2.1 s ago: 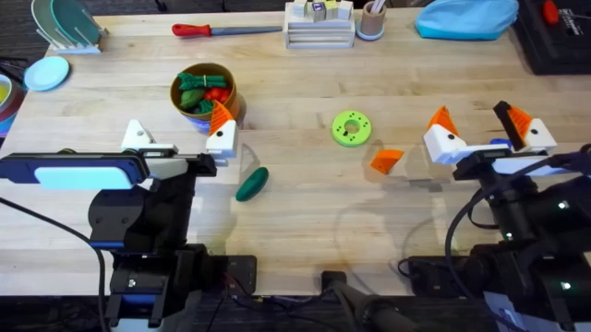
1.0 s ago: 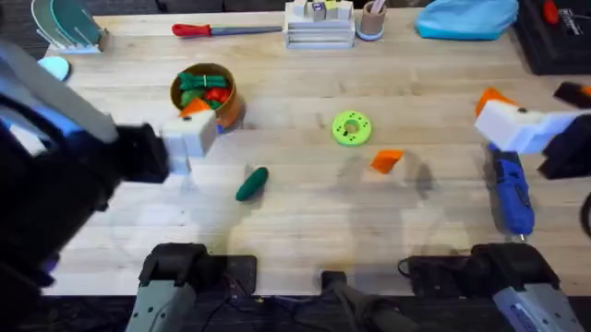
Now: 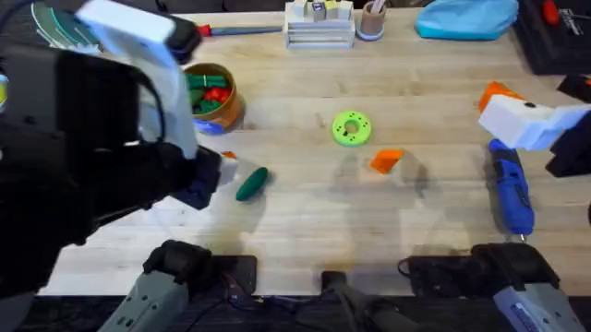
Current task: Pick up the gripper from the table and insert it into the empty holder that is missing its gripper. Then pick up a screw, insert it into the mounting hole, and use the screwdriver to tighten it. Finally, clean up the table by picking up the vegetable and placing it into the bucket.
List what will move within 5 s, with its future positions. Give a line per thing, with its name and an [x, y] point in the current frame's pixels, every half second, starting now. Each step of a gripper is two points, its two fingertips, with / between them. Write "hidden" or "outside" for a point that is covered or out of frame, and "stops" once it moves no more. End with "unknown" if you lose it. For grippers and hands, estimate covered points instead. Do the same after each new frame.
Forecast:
left gripper: [175, 134]/[230, 152] [199, 125]/[269, 149] [192, 69]/[278, 89] [192, 50]/[284, 67] [205, 60]/[306, 108] [228, 113]/[307, 149] [233, 120]/[307, 151] stops
right gripper: [491, 82]/[563, 81] [486, 92]/[556, 90] [486, 92]/[556, 90] [486, 92]/[556, 90] [486, 92]/[556, 90] [486, 92]/[556, 90] [486, 92]/[556, 90] [478, 92]/[545, 89] [470, 92]/[533, 88] [436, 114]/[488, 103] [373, 163]/[404, 137]

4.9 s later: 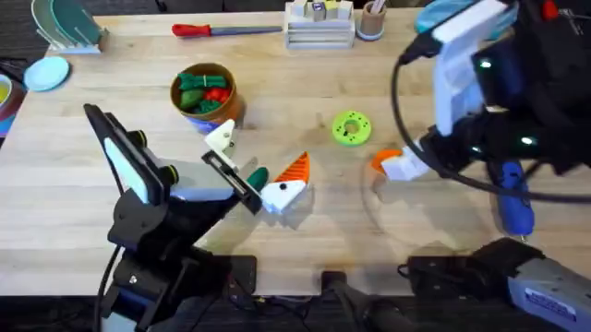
orange gripper finger: [386, 160] [386, 160] [385, 158] [372, 122] [297, 102] [268, 132] [257, 136] [255, 138] stops
left gripper: [233, 120]/[307, 151] [233, 120]/[307, 151] [233, 120]/[307, 151] [233, 120]/[307, 151] [233, 120]/[307, 151] [233, 120]/[307, 151] [237, 121]/[310, 155] [241, 124]/[312, 160] [244, 126]/[314, 165] [246, 127]/[316, 166] [279, 132]/[315, 164]
right gripper: [373, 162]/[406, 136] [373, 166]/[392, 146] [376, 163]/[387, 153] [366, 125]/[375, 118] [289, 101]/[293, 113] [267, 129]/[266, 146] [258, 130]/[253, 150] [252, 132]/[245, 153] [246, 134]/[238, 155] [244, 127]/[241, 155] [249, 115]/[263, 136]

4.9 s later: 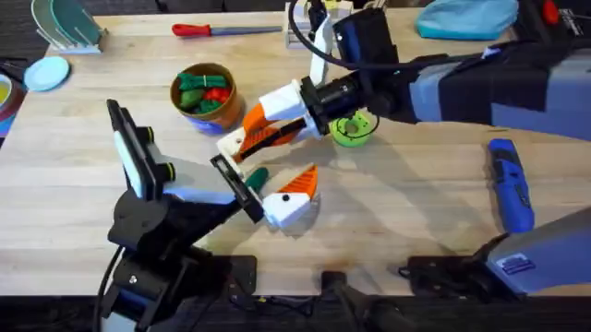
left gripper: [279, 132]/[315, 164] [280, 132]/[315, 164] [280, 132]/[315, 163] [288, 139]/[321, 176] stops
right gripper: [243, 124]/[254, 146] [265, 93]/[286, 111] [314, 120]/[335, 105] [333, 136]/[349, 123] [340, 137]/[351, 128] [344, 135]/[350, 130] [343, 135]/[350, 130] [343, 135]/[350, 129] [344, 135]/[349, 131] [344, 135]/[348, 132] [341, 110]/[344, 107]

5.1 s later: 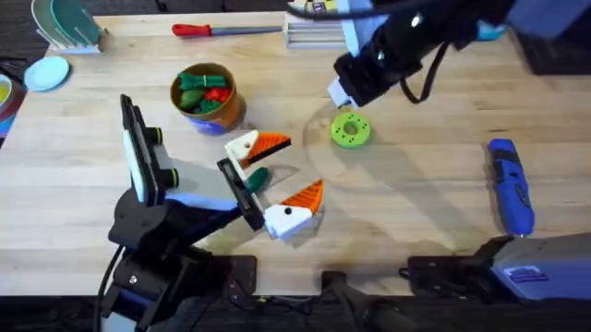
right gripper: [340, 103]/[344, 101] [272, 144]/[277, 140] [251, 145]/[256, 141] [243, 145]/[248, 142] [244, 145]/[248, 142] [245, 146]/[249, 142] [270, 131]/[281, 121] [310, 106]/[335, 86] [350, 82]/[389, 51] [390, 127]/[440, 99] [366, 184]/[403, 145]

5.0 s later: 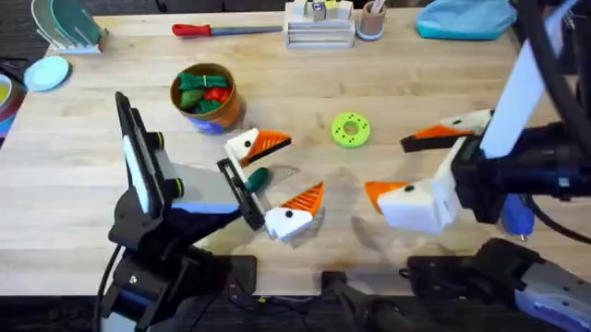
orange gripper finger: [266, 145] [282, 164] stops
small black screw: [248, 144] [260, 167] stops
blue electric screwdriver: [512, 188] [512, 188] [512, 188] [512, 188] [512, 188] [512, 188] [510, 188] [508, 188] [506, 187] [522, 166] [539, 98]
left gripper: [291, 140]/[323, 181] [306, 158]/[307, 161] stops
right gripper: [366, 184]/[403, 145] [357, 202]/[379, 144] [410, 173]/[442, 134] [463, 143]/[505, 124] [479, 167]/[524, 151] [475, 172]/[518, 155] [476, 171]/[514, 157] [479, 169]/[510, 158] [481, 166]/[506, 159] [507, 143]/[532, 136] [545, 66]/[567, 65]

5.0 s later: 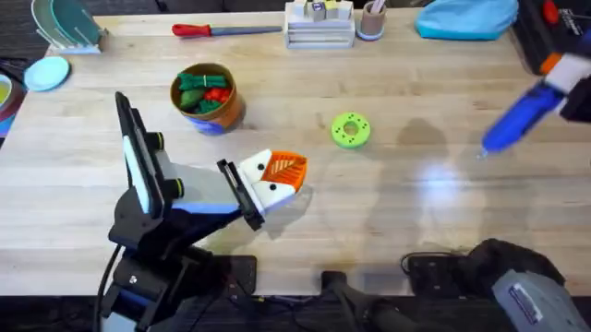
blue electric screwdriver: [539, 98] [441, 55] [320, 60] [279, 69] [274, 73] [270, 76] [269, 75] [274, 58] [296, 49] [388, 71] [442, 105]
right gripper: [545, 66]/[567, 65] [453, 15]/[474, 0] [311, 29]/[326, 0] [257, 56]/[274, 19] [250, 61]/[266, 28] [247, 60]/[264, 30] [247, 54]/[263, 27] [254, 30]/[270, 12] [277, 17]/[294, 6] [364, 46]/[381, 37] [411, 94]/[428, 82]

